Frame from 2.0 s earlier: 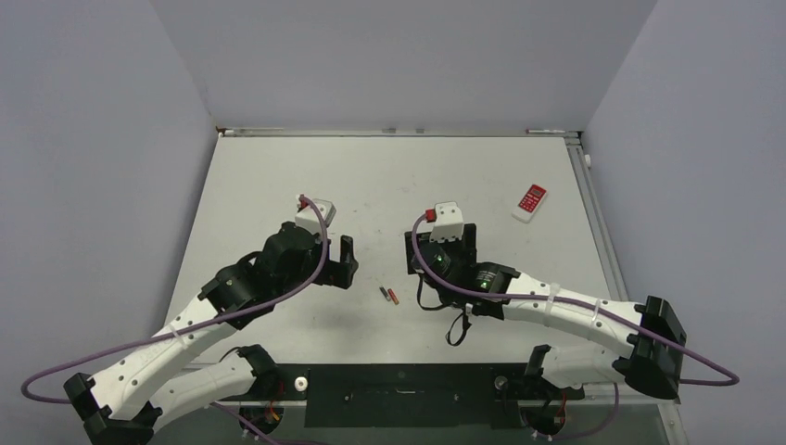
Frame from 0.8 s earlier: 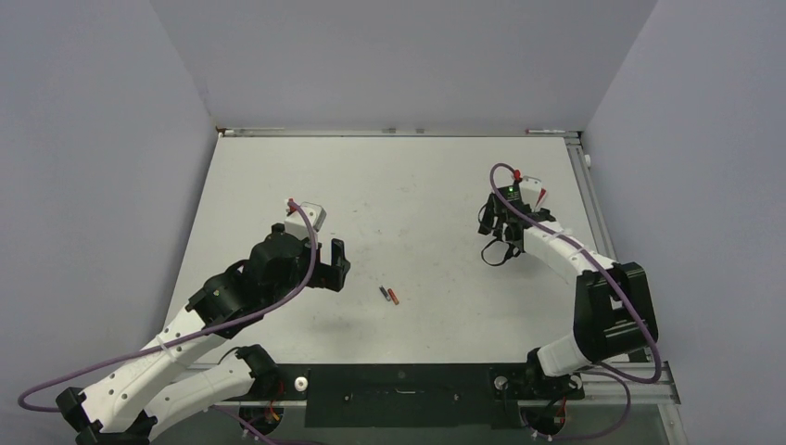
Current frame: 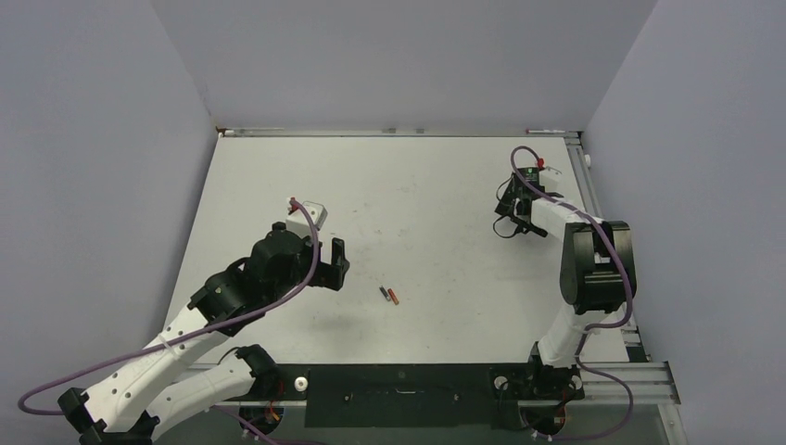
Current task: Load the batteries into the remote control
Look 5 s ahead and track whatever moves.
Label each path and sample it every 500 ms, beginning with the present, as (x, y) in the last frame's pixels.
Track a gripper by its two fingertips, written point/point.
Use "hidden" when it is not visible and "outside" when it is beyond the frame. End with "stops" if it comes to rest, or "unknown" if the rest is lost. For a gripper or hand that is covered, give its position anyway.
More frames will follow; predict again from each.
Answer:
red and white remote control: hidden hidden hidden hidden hidden hidden (476, 213) (446, 228) (421, 241) (392, 250) (377, 262)
robot's left gripper: (310, 250)/(348, 262) (308, 250)/(345, 260) (308, 250)/(345, 259) (308, 250)/(345, 260) (308, 250)/(345, 260) (308, 251)/(345, 261) (310, 252)/(346, 261) (331, 259)/(362, 263) (356, 263)/(375, 260) (366, 258)/(375, 253) (364, 248)/(368, 247)
robot's right gripper: (508, 214)/(539, 229) (510, 207)/(539, 223) (509, 203)/(539, 219) (513, 203)/(538, 216) (515, 204)/(532, 214) (495, 214)/(513, 222) (468, 218)/(488, 222) (440, 236)/(458, 235) (418, 252)/(430, 251) (391, 260)/(397, 258) (375, 277)/(379, 273)

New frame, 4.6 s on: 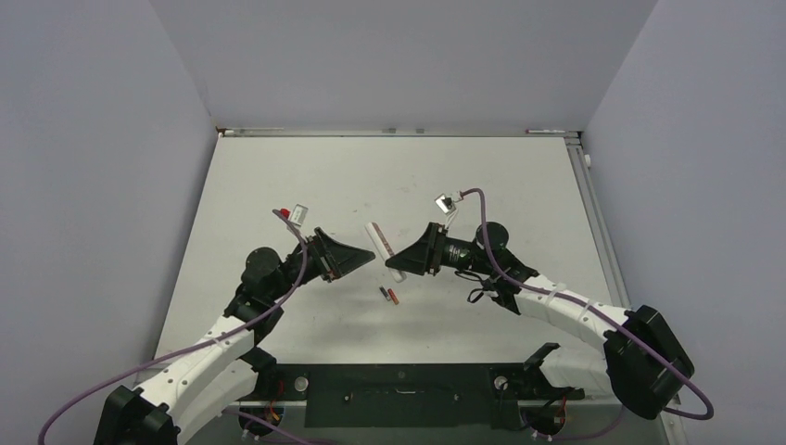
red and white remote control: (386, 252) (375, 264) (368, 269) (367, 268) (364, 268) (358, 268) (353, 270) (351, 271) (357, 269) (375, 262) (395, 252)
robot's left gripper: (365, 256)/(373, 252) (364, 247)/(367, 246) (365, 250)/(363, 249) (364, 249)/(362, 249) (362, 252)/(361, 250) (357, 259)/(359, 251) (352, 264)/(355, 254) (352, 267)/(355, 256) (352, 269)/(355, 257) (352, 273)/(358, 255) (355, 276)/(362, 260)
robot's right gripper: (387, 263)/(391, 261) (374, 279)/(377, 275) (369, 279)/(371, 275) (368, 278)/(370, 274) (369, 280)/(377, 271) (359, 297)/(378, 278) (358, 300)/(377, 283) (360, 289)/(371, 281) (360, 290)/(367, 285) (370, 282)/(377, 277) (399, 265)/(405, 261)

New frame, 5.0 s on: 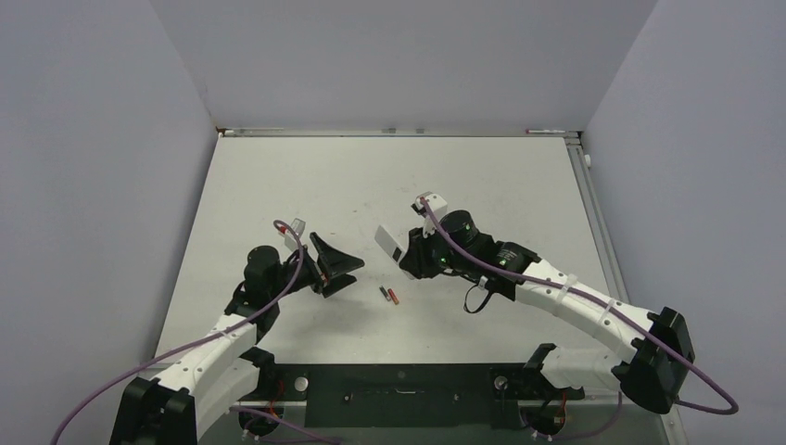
red and white remote control: (397, 251) (405, 268) (394, 287) (384, 295) (378, 302) (377, 307) (376, 302) (375, 295) stops
white battery cover: (410, 269) (421, 284) (413, 302) (403, 308) (398, 315) (398, 319) (398, 311) (397, 301) stops
robot's left gripper: (355, 277)/(363, 261) (357, 276)/(367, 267) (360, 288)/(369, 282) (370, 300)/(374, 301) (371, 300)/(373, 301) (373, 302)/(373, 303) (372, 299)/(372, 300) (370, 289)/(371, 290) stops
robot's right gripper: (401, 264)/(407, 260) (412, 280)/(416, 277) (403, 298)/(405, 296) (391, 308)/(392, 306) (388, 314)/(388, 312) (388, 314)/(388, 312) (388, 313)/(391, 307) (399, 297)/(406, 292) (394, 289)/(400, 286) stops

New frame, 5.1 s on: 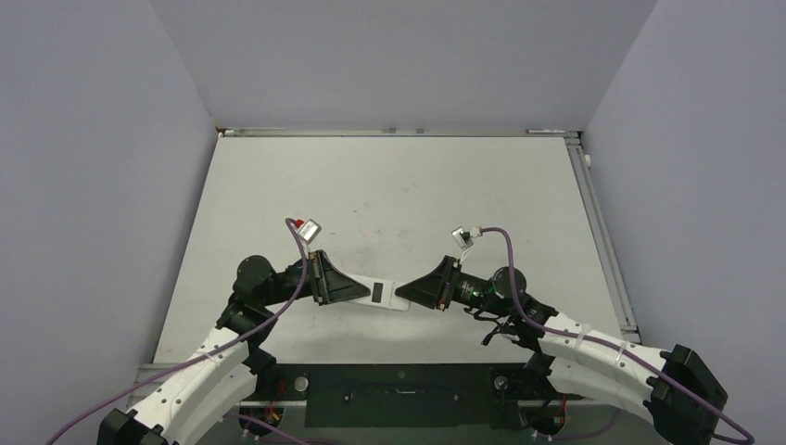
red and white remote control: (375, 291) (375, 293) (370, 276) (364, 277) (360, 282) stops
white battery cover: (402, 296) (409, 301) (413, 295) (415, 285) (427, 272) (433, 266) (437, 261) stops
robot's left gripper: (369, 288)/(369, 288) (369, 289)/(369, 289) (363, 274)/(364, 274) (357, 274)/(358, 273) (353, 279)/(355, 279) stops
robot's right gripper: (396, 291)/(397, 290) (404, 295)/(405, 293) (410, 295)/(410, 294) (408, 279)/(411, 279) (423, 266)/(427, 267) (434, 255)/(437, 257) (433, 253)/(438, 255) (433, 251)/(444, 256) (445, 247)/(454, 250) (445, 246)/(448, 247) (430, 259)/(433, 259)

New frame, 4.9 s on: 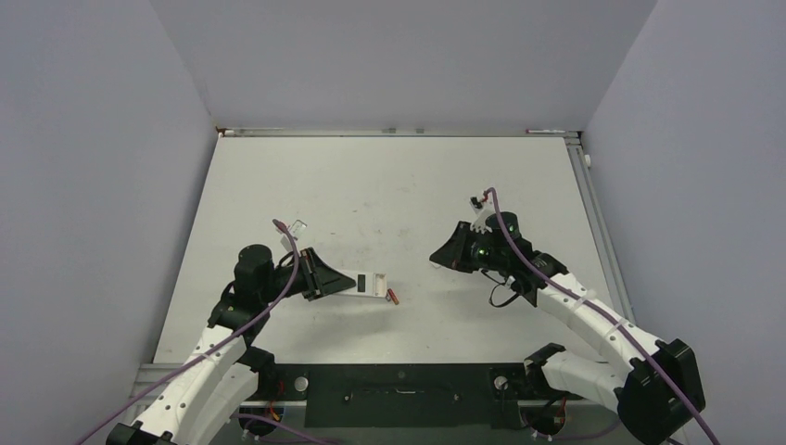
red and white remote control: (359, 283) (359, 285) (359, 286) (361, 286) (363, 287) (365, 292) (367, 300) (365, 311) (365, 318) (365, 318) hidden
robot's left gripper: (352, 281)/(354, 281) (353, 283)/(354, 282) (354, 286)/(355, 285) (355, 285)/(356, 284) (356, 285)/(358, 284) (359, 292)/(361, 290) (361, 295)/(363, 293) (363, 305)/(364, 304) stops
robot's right gripper: (431, 257)/(434, 258) (415, 260)/(416, 262) (414, 252)/(415, 256) (413, 251)/(413, 254) (419, 262)/(423, 265) (421, 280)/(434, 271) (400, 328)/(407, 291) (379, 334)/(383, 293) (369, 337)/(374, 298) (367, 325)/(373, 298) (369, 322)/(378, 296)

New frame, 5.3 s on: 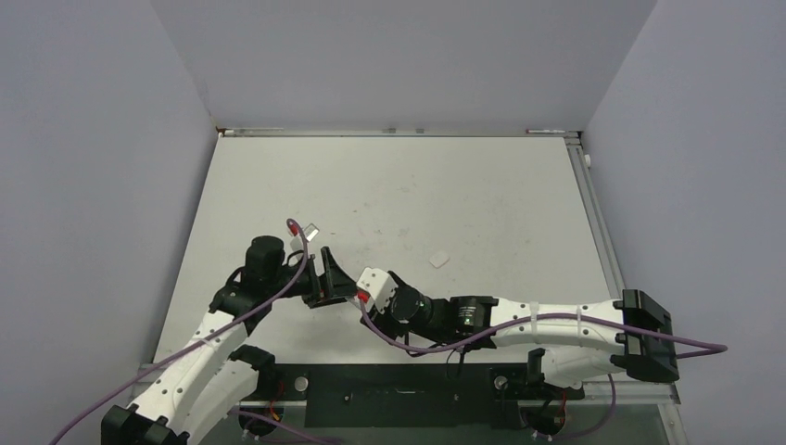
robot's left gripper: (346, 297)/(363, 289) (315, 289)/(342, 278) (301, 293)/(329, 278) (299, 294)/(328, 278) (300, 294)/(328, 278) (300, 295)/(329, 279) (301, 295)/(330, 279) (305, 294)/(333, 279) (329, 288)/(351, 276) (355, 288)/(364, 284) (364, 297)/(367, 296)
robot's right gripper: (371, 321)/(384, 297) (375, 326)/(393, 310) (367, 325)/(387, 312) (360, 322)/(381, 312) (358, 322)/(379, 312) (360, 328)/(380, 314) (364, 344)/(375, 319) (363, 339)/(375, 309) (372, 331)/(381, 318) (384, 354)/(389, 349) (384, 357)/(389, 353)

